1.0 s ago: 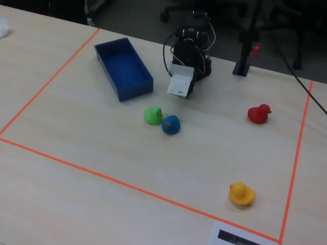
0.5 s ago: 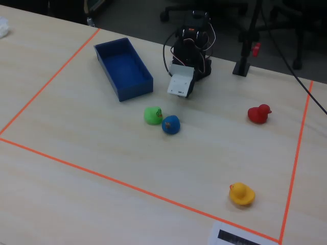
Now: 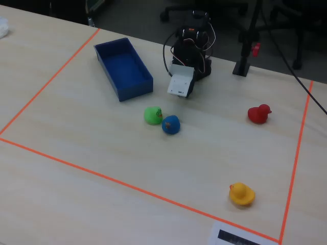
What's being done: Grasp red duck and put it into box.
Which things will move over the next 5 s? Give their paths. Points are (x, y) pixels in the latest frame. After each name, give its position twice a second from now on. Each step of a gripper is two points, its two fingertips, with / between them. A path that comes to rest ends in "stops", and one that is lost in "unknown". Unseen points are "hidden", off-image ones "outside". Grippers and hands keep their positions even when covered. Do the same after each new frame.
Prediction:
white cup: hidden hidden hidden (8, 16) (3, 38) stops
gripper: (180, 98)/(183, 98) (180, 98)/(183, 98) (180, 98)/(183, 98) (180, 98)/(183, 98) (180, 99)/(182, 99) (215, 94)/(226, 92) (250, 96)/(262, 93) (259, 105)/(272, 102) (259, 112)/(272, 109) (255, 115)/(269, 113) (257, 115)/(269, 114)

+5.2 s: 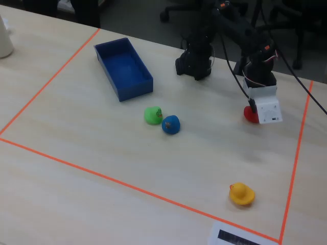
red duck: (254, 113) (239, 106) (158, 81) (117, 60) (121, 65) (119, 74) stops
gripper: (257, 114)/(262, 114) (252, 110)/(256, 109) (158, 92)/(161, 93) (108, 52)/(109, 54) (121, 59)/(121, 61) (116, 55)/(116, 62) (152, 72)/(153, 72) (177, 94)/(177, 94) stops

